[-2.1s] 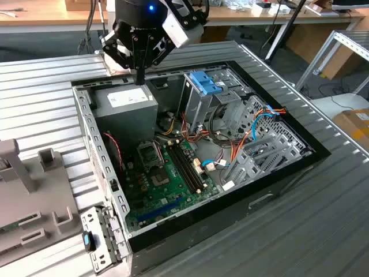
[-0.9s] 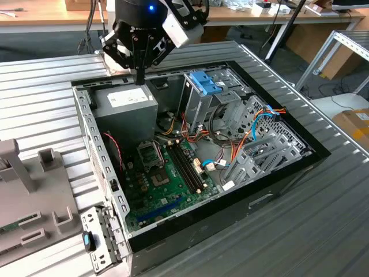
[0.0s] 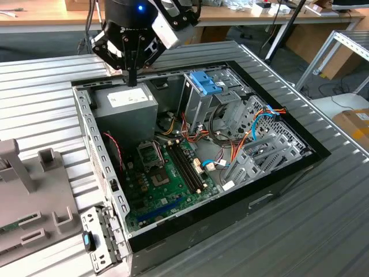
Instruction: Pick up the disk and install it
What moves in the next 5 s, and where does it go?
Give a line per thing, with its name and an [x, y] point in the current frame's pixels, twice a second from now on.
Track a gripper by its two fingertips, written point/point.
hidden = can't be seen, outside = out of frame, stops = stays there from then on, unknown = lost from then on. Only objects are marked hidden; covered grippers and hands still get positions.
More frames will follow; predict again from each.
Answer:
gripper: [129, 87]/[129, 87] [120, 89]/[120, 89] [113, 91]/[113, 91] [102, 93]/[101, 93] [92, 95]/[92, 95] [81, 97]/[81, 97] [69, 100]/[69, 100] [60, 101]/[60, 101] [56, 102]/[55, 102] [50, 104]/[49, 104] [25, 109]/[25, 109]

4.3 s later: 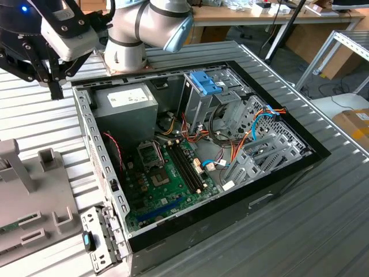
gripper: [54, 103]/[54, 103] [40, 106]/[39, 106] [6, 113]/[6, 113] outside outside outside outside outside outside outside outside

